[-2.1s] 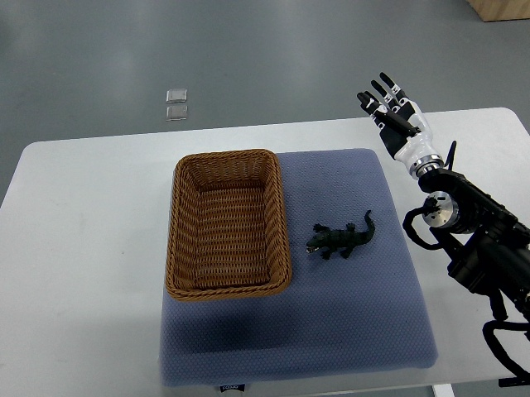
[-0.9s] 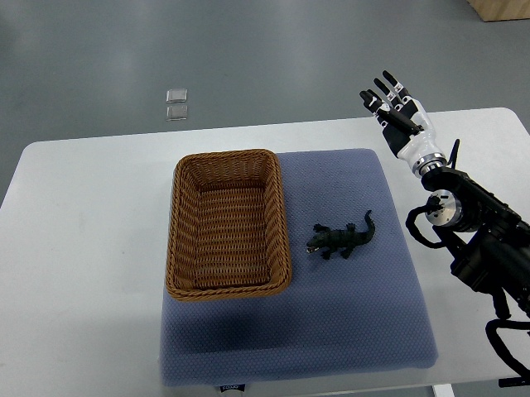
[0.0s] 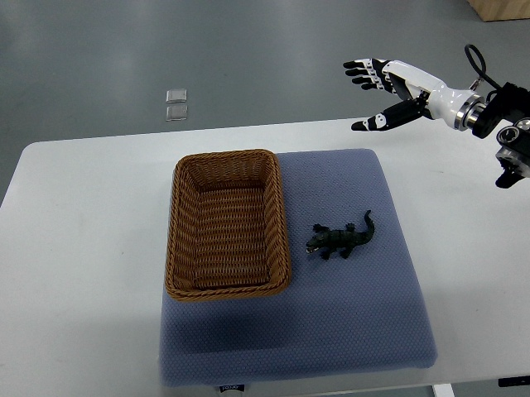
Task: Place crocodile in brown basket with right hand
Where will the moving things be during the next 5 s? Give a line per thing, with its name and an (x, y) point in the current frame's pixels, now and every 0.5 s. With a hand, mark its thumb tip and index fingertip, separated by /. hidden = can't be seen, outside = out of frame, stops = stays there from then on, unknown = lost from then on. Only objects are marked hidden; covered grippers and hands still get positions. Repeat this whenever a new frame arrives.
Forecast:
white and black robot hand: (353, 127)/(344, 65) (369, 182)/(315, 137) (366, 220)/(311, 180) (369, 245)/(321, 201) (366, 254)/(323, 208) (364, 258)/(323, 216) (357, 262)/(318, 227) (360, 256)/(324, 225) (363, 251)/(327, 224) (365, 251)/(330, 226) (366, 250)/(332, 229)

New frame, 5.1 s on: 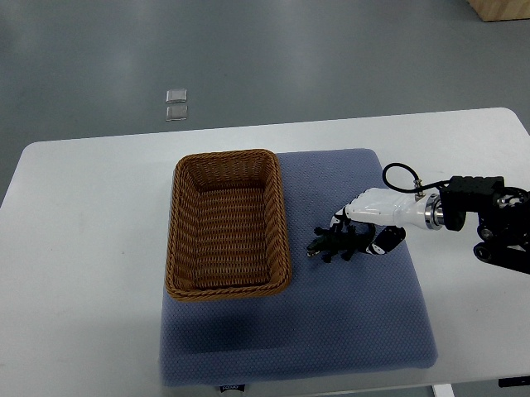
dark green toy crocodile: (342, 240) (345, 235) (348, 217) (332, 197) (283, 204) (233, 212) (232, 225) (232, 239) stops
white and black robot hand: (367, 250)/(333, 229) (369, 245)/(336, 224) (372, 229)/(340, 206) (356, 210)/(325, 186) (307, 215)/(274, 192) (258, 220)/(224, 198) (257, 229)/(220, 209) (256, 237)/(217, 221) (274, 219)/(236, 197) (312, 178)/(298, 159) (351, 138)/(361, 122)

